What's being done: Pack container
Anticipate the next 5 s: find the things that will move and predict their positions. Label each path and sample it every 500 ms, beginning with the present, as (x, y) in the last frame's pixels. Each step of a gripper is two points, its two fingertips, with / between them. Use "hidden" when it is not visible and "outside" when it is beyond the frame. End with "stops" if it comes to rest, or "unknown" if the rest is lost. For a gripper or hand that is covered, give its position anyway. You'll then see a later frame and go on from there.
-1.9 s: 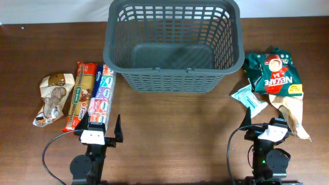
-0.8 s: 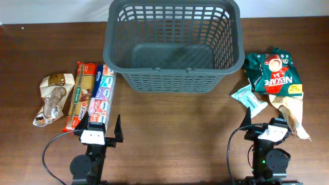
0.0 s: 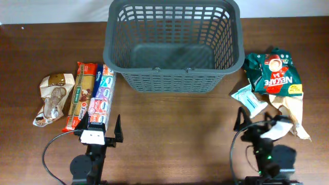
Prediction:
green Nescafe coffee bag: (273, 73) (273, 73) (273, 73) (273, 73) (274, 72) (254, 64) (220, 51) (187, 38) (183, 46) (185, 54) (185, 54)
robot's right gripper: (240, 109)/(262, 113) (269, 57)/(302, 65) (280, 49)/(310, 52) (252, 74)/(276, 70) (265, 72)/(265, 72) (286, 54)/(286, 54) outside (182, 24)/(182, 24) (176, 52)/(177, 52) (205, 18)/(231, 7) (321, 43)/outside

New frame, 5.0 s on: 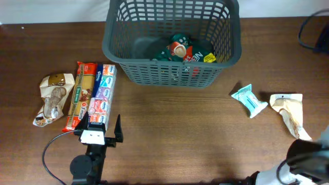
plain beige paper pouch: (291, 114) (291, 114) (291, 114) (296, 114) (325, 37) (184, 8) (153, 20) (149, 48) stops
robot's right gripper: (321, 43)/outside (282, 101)/(302, 101) (289, 120)/(309, 121) (295, 121)/(295, 121) (326, 26)/(327, 26) (178, 6)/(178, 6) (161, 29)/(161, 29) (167, 33)/(184, 20) (303, 30)/outside (249, 87)/(268, 84) (250, 102)/(254, 101)

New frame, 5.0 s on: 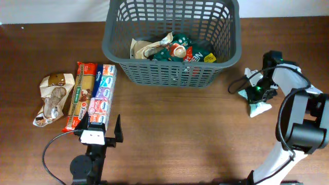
small teal wipes packet: (254, 101) (241, 87) (203, 57) (175, 33) (185, 36) (189, 36) stops
multicolour Kleenex tissue pack: (102, 97) (102, 97) (102, 97) (102, 97) (102, 97) (102, 97) (102, 97) (102, 97) (102, 97) (102, 97) (84, 65)
robot's left gripper: (89, 113)/(117, 115) (89, 113)/(117, 115) (89, 113)/(117, 115) (89, 113)/(117, 115) (89, 113)/(117, 115) (89, 113)/(117, 115) (89, 113)/(117, 115) (51, 122)/(84, 112) (61, 96)/(93, 90) (91, 103)/(111, 104) (101, 107)/(103, 107)
robot's right gripper: (250, 102)/(254, 101) (267, 65)/(268, 65) (192, 3)/(193, 2) (172, 36)/(173, 35) (172, 35)/(190, 21) outside (312, 44)/outside (300, 45)/(321, 61) stops

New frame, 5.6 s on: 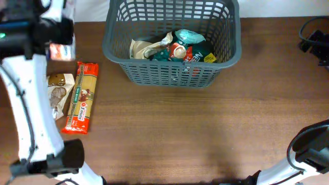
multicolour Kleenex tissue pack: (63, 27) (121, 23) (179, 34) (185, 46) (185, 46) (185, 46) (185, 46) (185, 46) (185, 47) stops
orange spaghetti packet: (81, 98) (81, 98) (81, 98) (81, 98) (81, 98) (81, 98) (82, 98) (75, 85) (94, 69) (131, 54) (167, 39)
robot's left gripper: (61, 23)/(66, 24) (154, 9)/(156, 15) (164, 32)/(166, 40) outside/(141, 25) (51, 64)/(81, 70) (69, 95)/(93, 95) (76, 99)/(94, 100) (82, 100)/(82, 100) (62, 11)/(62, 11) (167, 0)/(167, 1) (169, 30)/(169, 35)

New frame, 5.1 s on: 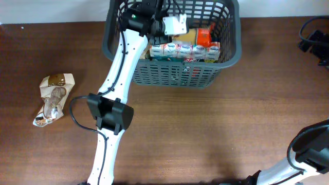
beige pouch with brown label and window: (54, 99) (54, 99) (54, 99) (55, 98) (56, 97) (57, 97) (55, 90) (101, 44) (162, 13) (179, 28) (171, 30)
robot's left gripper: (167, 21)/(170, 37) outside/(115, 17) (21, 77)/(55, 79) (36, 101)/(62, 100) (49, 106)/(64, 105) (49, 107)/(65, 106) (60, 108)/(60, 108) (52, 21)/(53, 21) (161, 5)/(161, 6) (164, 31)/(165, 33) outside/(150, 26)

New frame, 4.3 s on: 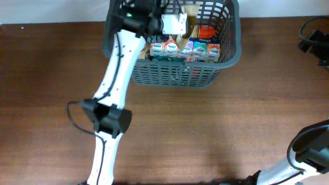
beige pouch with brown label and window: (184, 26) (172, 31) stops
robot's left gripper: (166, 27)/(166, 28) (153, 12)/(162, 38) outside/(67, 4) (1, 34)/(41, 32) (3, 34)/(42, 31) (3, 34)/(42, 31) (3, 34)/(42, 31) (3, 34)/(42, 31) (3, 34)/(42, 31) (33, 55)/(72, 56) (44, 74)/(88, 78)
robot's right gripper: (300, 45)/(321, 61) (300, 45)/(321, 61) (300, 45)/(321, 61) (300, 45)/(321, 61) (251, 32)/(278, 39) (294, 58)/outside (272, 101)/(301, 112) (260, 106)/(288, 115) (256, 109)/(283, 117) stops

